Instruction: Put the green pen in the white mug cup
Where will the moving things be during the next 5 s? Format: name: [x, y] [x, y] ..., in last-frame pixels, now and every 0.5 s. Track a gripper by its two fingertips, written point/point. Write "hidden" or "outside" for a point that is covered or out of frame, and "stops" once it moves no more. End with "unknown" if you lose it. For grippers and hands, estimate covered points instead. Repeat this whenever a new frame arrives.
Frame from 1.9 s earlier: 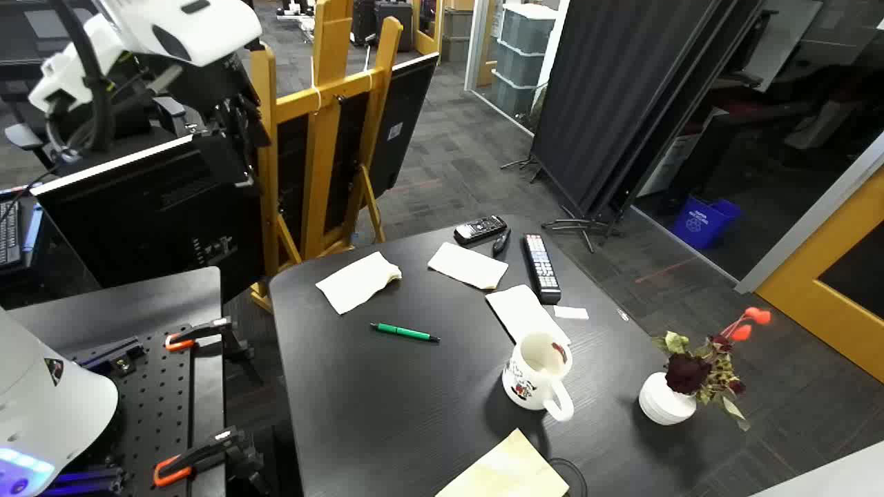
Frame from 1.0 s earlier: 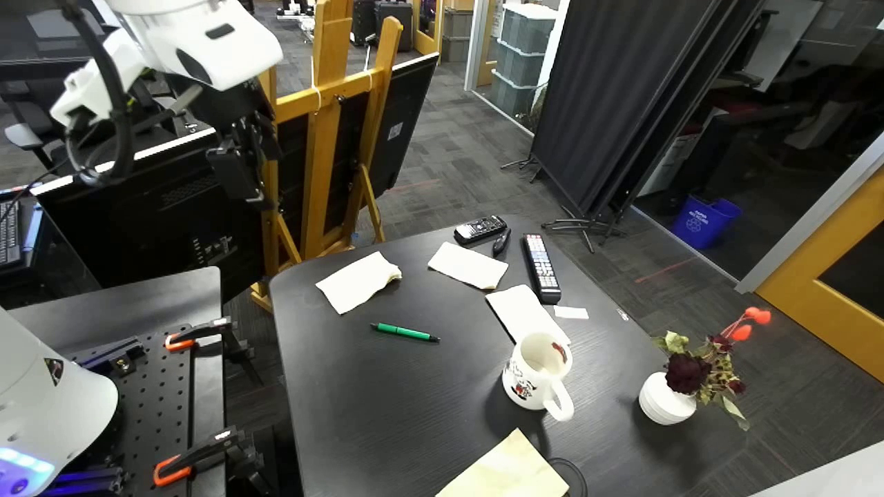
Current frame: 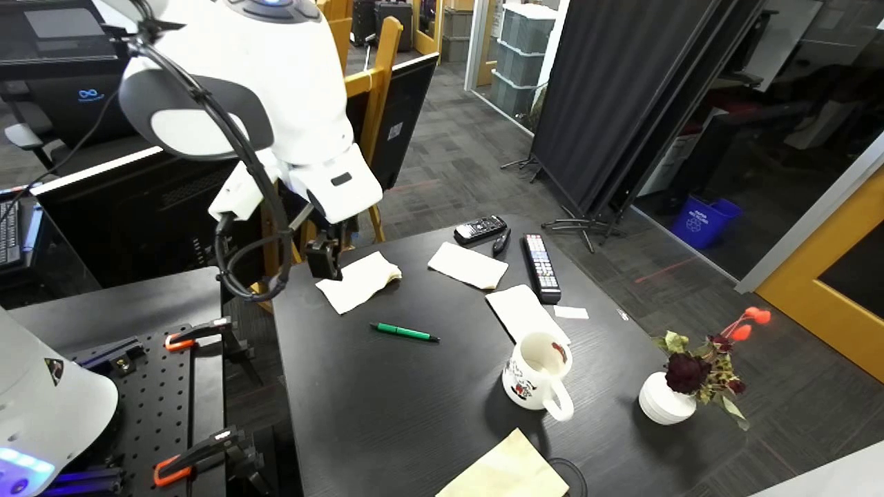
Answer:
green pen: [405, 331] [405, 331] [405, 331] [405, 331] [405, 331] [405, 331] [406, 329] [408, 322] [410, 316] [442, 288] [454, 260]
gripper: [338, 276]/[352, 231] [371, 301]/[387, 259] [405, 322]/[420, 282] [422, 342]/[434, 303] [425, 348]/[434, 310] [421, 346]/[430, 310] [420, 346]/[428, 313] [423, 333]/[426, 320] [427, 325]/[428, 321] [469, 297]/[470, 292] [487, 260]/[488, 255]

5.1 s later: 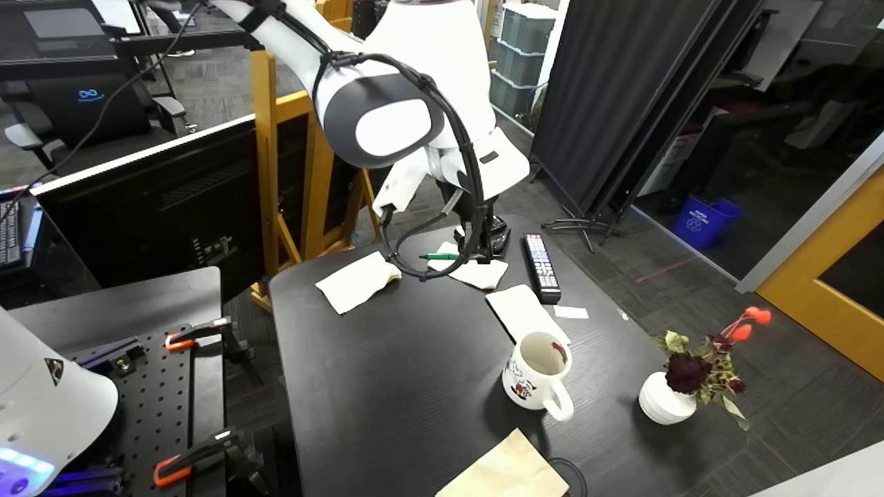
green pen: [456, 257] [466, 273] [497, 287] [516, 293] [540, 306] [555, 316] [562, 322] [563, 325] [563, 328] [559, 337] [550, 344]
gripper: [486, 261]/[487, 256] [495, 278]/[496, 272] [523, 289]/[525, 284] [539, 289]/[541, 284] [561, 299]/[563, 295] [587, 311]/[590, 307] [586, 309]/[589, 305] [591, 311]/[593, 307] [582, 316]/[584, 312] [576, 328]/[578, 324] [566, 337]/[568, 333]

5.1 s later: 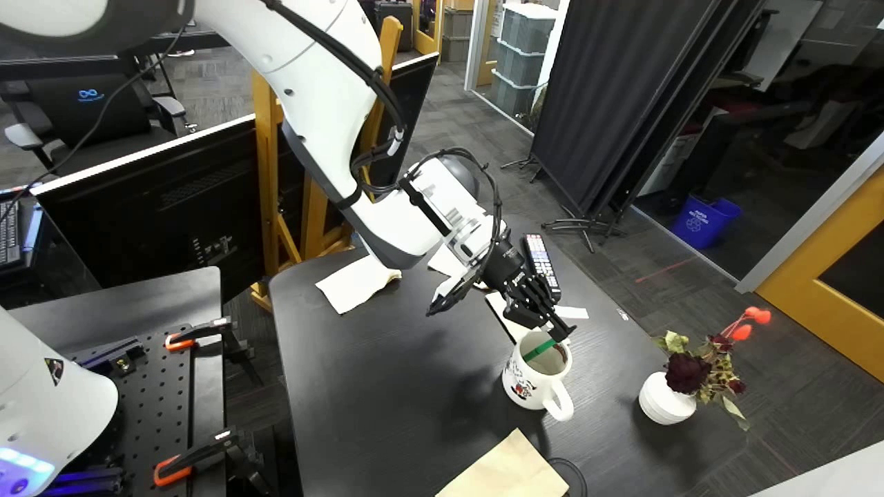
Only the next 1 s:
green pen: [547, 345] [546, 354] [544, 363]
gripper: [562, 337]/[564, 334] [560, 343]/[569, 328] [560, 346]/[576, 318]

